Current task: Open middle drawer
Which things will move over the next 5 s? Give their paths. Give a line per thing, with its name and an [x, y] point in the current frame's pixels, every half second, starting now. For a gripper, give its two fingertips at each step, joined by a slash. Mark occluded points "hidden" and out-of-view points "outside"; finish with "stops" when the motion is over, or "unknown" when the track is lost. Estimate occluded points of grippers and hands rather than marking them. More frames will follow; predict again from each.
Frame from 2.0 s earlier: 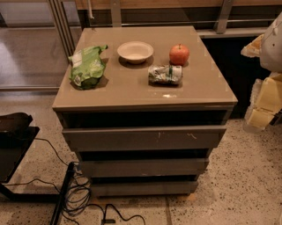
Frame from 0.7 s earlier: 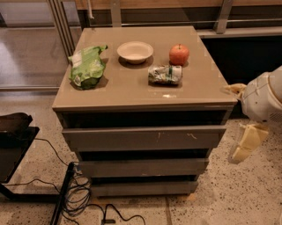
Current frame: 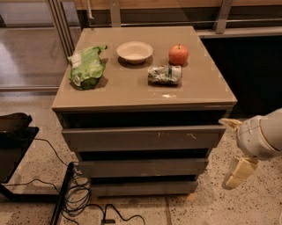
robot gripper: [219, 121]/[226, 187] [218, 123]/[224, 189] [208, 136]/[213, 198] [198, 149]/[203, 206] [190, 155]/[194, 208] [188, 155]/[193, 208] [184, 154]/[189, 206] [181, 152]/[186, 202] [180, 152]/[185, 201] [177, 152]/[183, 200] [174, 151]/[179, 197]

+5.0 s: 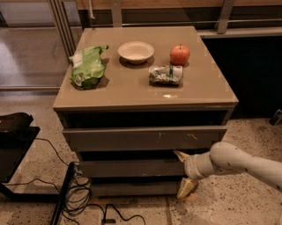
gray middle drawer: [144, 167] [144, 167] [144, 167] [144, 167] [144, 167] [143, 170] [143, 171] [143, 173] stops
robot gripper: [174, 151]/[179, 197] [174, 150]/[179, 193] [176, 149]/[178, 190] [175, 151]/[176, 187] [173, 156]/[173, 178] [172, 161]/[172, 174] [173, 164]/[173, 178] [173, 169]/[173, 183] [173, 171]/[173, 184] [174, 171]/[174, 185] [175, 171]/[176, 186]

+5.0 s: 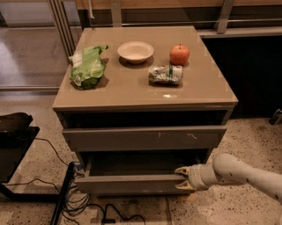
gray middle drawer: [143, 175] [143, 178] [142, 179] [142, 179] [142, 179] [142, 181] [142, 183] stops
robot gripper: [175, 171]/[176, 186] [176, 180]/[176, 194] [177, 182]/[177, 197] [176, 181]/[176, 195] [176, 181]/[176, 196] [178, 185]/[178, 200] [179, 190]/[179, 205] [178, 190]/[179, 205] [179, 192]/[179, 207] stops

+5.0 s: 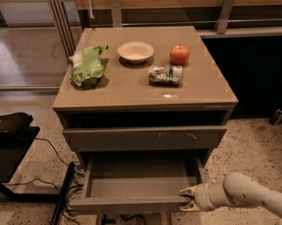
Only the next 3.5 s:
gray middle drawer: [142, 185] [142, 185] [143, 186] [142, 191] stops
robot gripper: [179, 193]/[180, 208] [182, 185]/[186, 220] [185, 186]/[189, 221] [182, 202]/[184, 219] [184, 203]/[184, 219] [183, 203]/[185, 220] [182, 201]/[185, 222] [185, 190]/[194, 223]

